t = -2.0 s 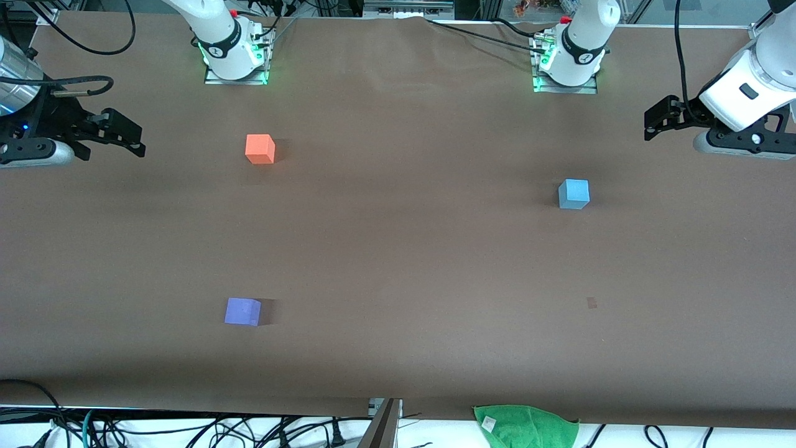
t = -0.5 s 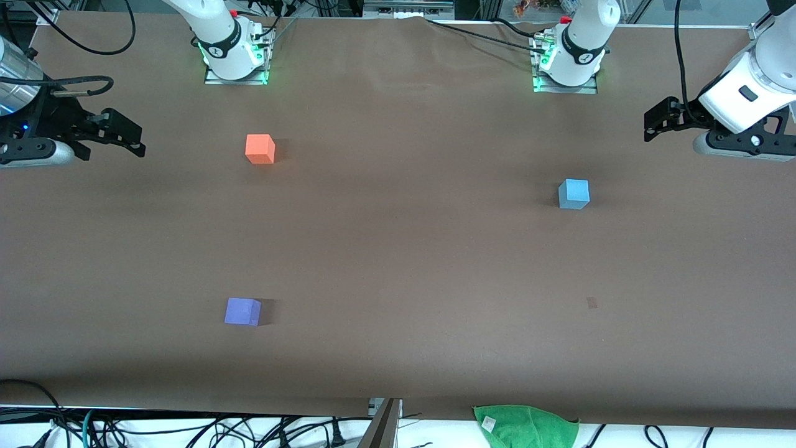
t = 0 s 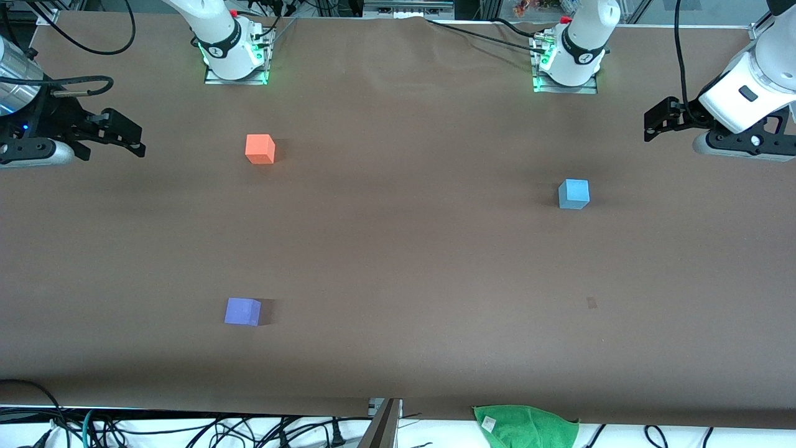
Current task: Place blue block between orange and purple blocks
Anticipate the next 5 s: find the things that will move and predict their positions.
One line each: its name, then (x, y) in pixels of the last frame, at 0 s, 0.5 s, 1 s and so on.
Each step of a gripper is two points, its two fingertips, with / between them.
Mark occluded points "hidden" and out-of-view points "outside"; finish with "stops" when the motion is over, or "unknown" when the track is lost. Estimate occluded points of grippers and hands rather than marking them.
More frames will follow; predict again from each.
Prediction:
robot's left gripper: (647, 137)/(698, 141) (647, 137)/(698, 142) (644, 136)/(694, 141) (615, 166)/(659, 172) (590, 187)/(628, 191) (575, 184)/(610, 189) (568, 187)/(601, 192) (559, 189)/(591, 193) (556, 191)/(585, 195) (560, 193)/(579, 195) (574, 191)/(595, 194)

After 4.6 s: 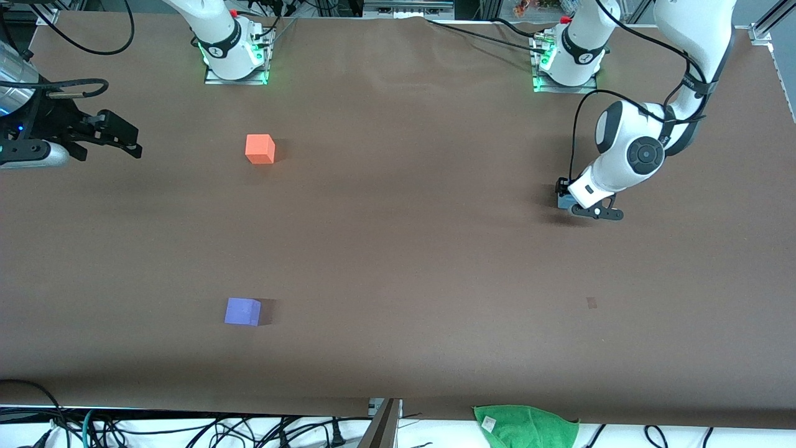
blue block: (572, 194) hidden hidden (426, 187) (400, 192) stops
robot's left gripper: (561, 193)/(580, 196) (575, 189)/(596, 193) (505, 181)/(527, 187) (407, 182)/(428, 185) (388, 191)/(407, 193) (385, 191)/(412, 193) (394, 180)/(429, 181) (473, 163)/(516, 166) (601, 169)/(648, 166) (648, 155)/(698, 157) (658, 161)/(709, 168)
robot's right gripper: (88, 156)/(138, 153) (87, 156)/(137, 154) (87, 156)/(137, 154) (80, 157)/(130, 155) (79, 158)/(129, 157) (103, 176)/(150, 175) (134, 181)/(181, 177) (212, 213)/(254, 208) (302, 213)/(340, 215) (365, 205)/(398, 210) (394, 186)/(426, 190)

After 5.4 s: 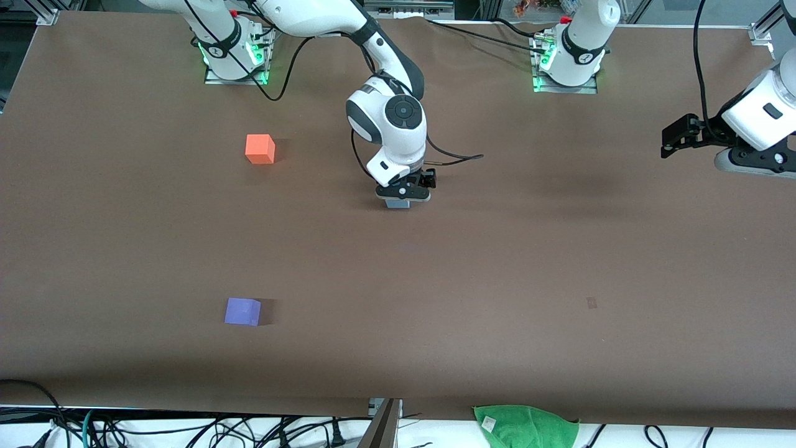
blue block: (398, 193) (398, 193) (398, 193) (398, 193) (396, 193) (365, 199) (269, 211) (256, 217) stops
robot's right gripper: (390, 189)/(422, 191) (382, 185)/(414, 188) (381, 185)/(413, 188) (381, 188)/(412, 190) (389, 192)/(408, 193) (356, 198)/(375, 200) (248, 206)/(270, 208) (242, 213)/(261, 215) (245, 216)/(263, 218) (240, 220)/(268, 222) (206, 216)/(243, 220)

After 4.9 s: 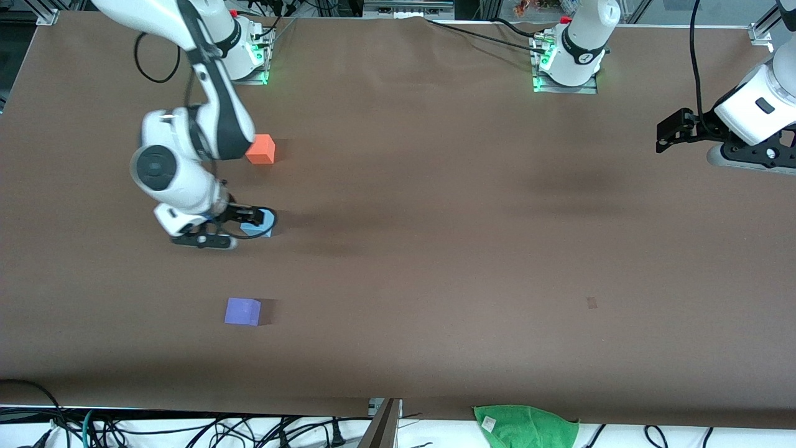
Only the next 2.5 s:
robot's right gripper: (221, 219)/(256, 223) (174, 203)/(216, 207) (115, 159)/(160, 158) (113, 151)/(159, 149) stops

